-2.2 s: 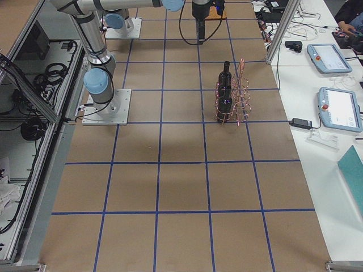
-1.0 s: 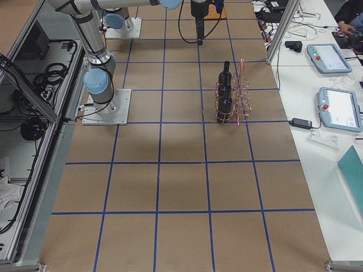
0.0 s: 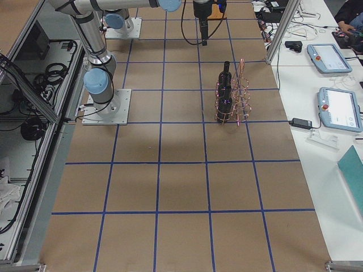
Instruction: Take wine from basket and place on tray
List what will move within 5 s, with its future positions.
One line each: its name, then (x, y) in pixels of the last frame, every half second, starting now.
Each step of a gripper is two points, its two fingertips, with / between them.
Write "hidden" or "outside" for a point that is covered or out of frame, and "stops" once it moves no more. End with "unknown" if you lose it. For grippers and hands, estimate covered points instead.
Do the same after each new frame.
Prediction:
dark wine bottle: (225, 95) (225, 95) (225, 95) (225, 95) (225, 95) (225, 95) (225, 94) (226, 91) (225, 86) (221, 79) (218, 73)
robot's right gripper: (204, 35)/(205, 45) (208, 44)/(208, 55) (215, 60)/(217, 71) (220, 70)/(223, 81) (224, 74)/(226, 83) (225, 75)/(226, 83) (225, 77)/(226, 82) (227, 76)/(228, 80) (229, 73)/(230, 77) (229, 67)/(230, 71) (219, 52)/(220, 57)

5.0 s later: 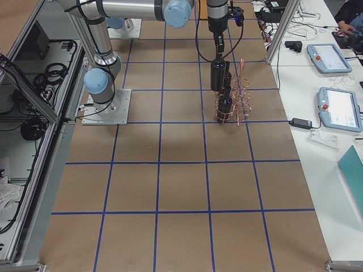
dark wine bottle: (218, 73) (214, 63) (210, 54) (204, 48) (199, 43) (195, 43) (192, 44) stops
robot's right gripper: (219, 52)/(220, 56) (212, 44)/(213, 49) (210, 34)/(210, 38) (205, 25)/(205, 29) (199, 24)/(199, 27) (194, 27)/(194, 30) (192, 28)/(191, 31) (192, 27)/(191, 30) (192, 25)/(191, 30) (197, 16)/(195, 25) (204, 24)/(204, 34)

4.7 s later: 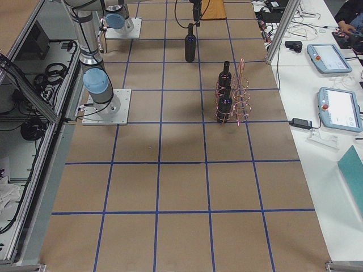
dark wine bottle: (191, 45) (191, 45) (191, 45) (191, 45) (191, 45) (191, 45) (191, 46) (191, 46) (195, 36) (199, 20) (201, 8)
robot's left gripper: outside outside (189, 3)/(193, 10) (189, 15)/(193, 23) (189, 23)/(193, 31) (188, 27)/(192, 35) (189, 30)/(191, 35) (190, 31)/(191, 34) (193, 21)/(194, 24) (197, 1)/(197, 4) outside
robot's right gripper: (200, 18)/(199, 27) (207, 28)/(208, 38) (207, 33)/(208, 43) (203, 35)/(205, 46) stops

